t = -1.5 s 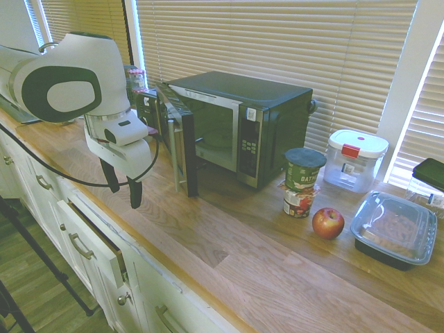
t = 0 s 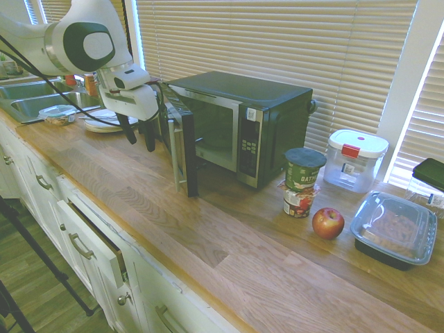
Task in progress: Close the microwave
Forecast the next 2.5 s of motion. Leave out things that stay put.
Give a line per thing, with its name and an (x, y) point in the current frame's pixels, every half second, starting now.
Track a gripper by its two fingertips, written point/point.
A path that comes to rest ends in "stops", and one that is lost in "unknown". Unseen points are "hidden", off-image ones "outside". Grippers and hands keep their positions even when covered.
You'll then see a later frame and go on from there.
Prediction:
black microwave door: (176, 135) (184, 133) (196, 129) stops
robot gripper: (133, 144)/(151, 151) (170, 134)/(186, 141) (192, 129)/(207, 136) (186, 140)/(201, 149) (151, 169)/(168, 183) (132, 184)/(151, 200)

